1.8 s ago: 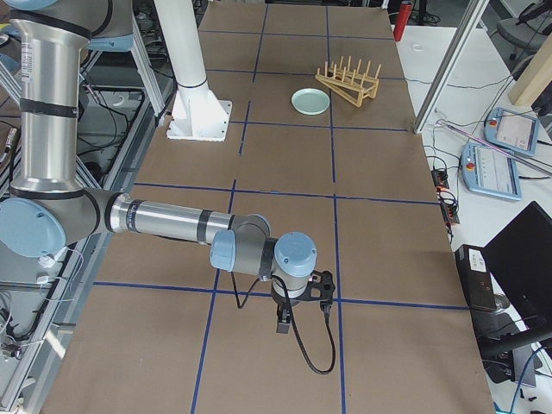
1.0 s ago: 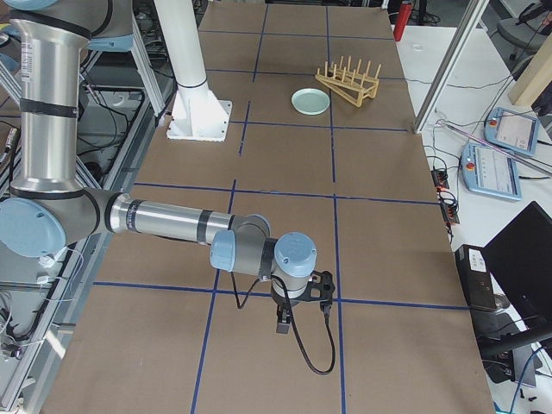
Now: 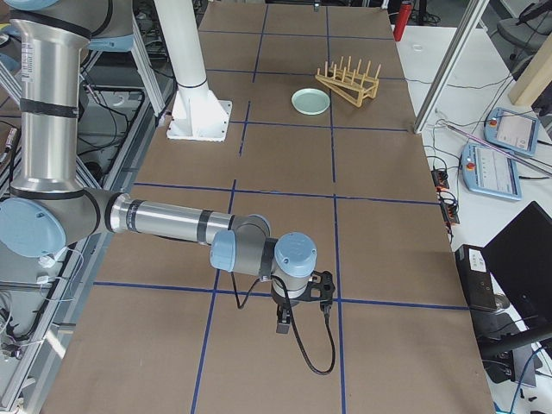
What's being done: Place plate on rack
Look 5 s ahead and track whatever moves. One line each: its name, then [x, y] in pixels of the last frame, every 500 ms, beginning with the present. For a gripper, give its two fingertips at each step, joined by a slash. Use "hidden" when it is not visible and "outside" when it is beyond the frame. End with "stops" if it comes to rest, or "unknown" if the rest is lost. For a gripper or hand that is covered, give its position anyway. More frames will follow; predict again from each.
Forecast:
pale green plate: [310, 101] [310, 101] [310, 101] [310, 101] [310, 101] [310, 101] [312, 98] [321, 87] [329, 76] [349, 61] [368, 46]
right gripper: [317, 11]/[317, 6] [317, 47]/[317, 41] [317, 82]/[318, 77] [317, 104]/[318, 98] [315, 112]/[316, 106] [313, 116]/[314, 111] [314, 112]/[315, 108] [327, 93]/[327, 89] [340, 74]/[340, 71] [358, 53]/[359, 49] [377, 31]/[377, 28]

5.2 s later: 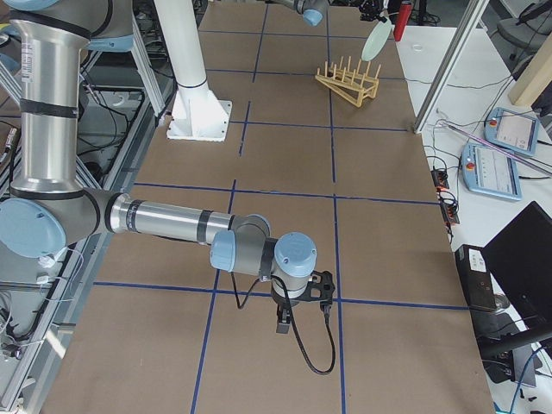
pale green plate: [377, 40] [373, 47] [369, 54] [367, 58] [367, 57] [367, 60] [367, 63] [368, 65] stops
right gripper: [385, 22]/[386, 19] [380, 30]/[381, 28] [376, 39]/[377, 36] [374, 43]/[375, 40] [374, 42]/[376, 40] [373, 46]/[375, 43] [369, 45]/[374, 43] [364, 43]/[373, 41] [356, 35]/[367, 31] [342, 14]/[351, 5] outside

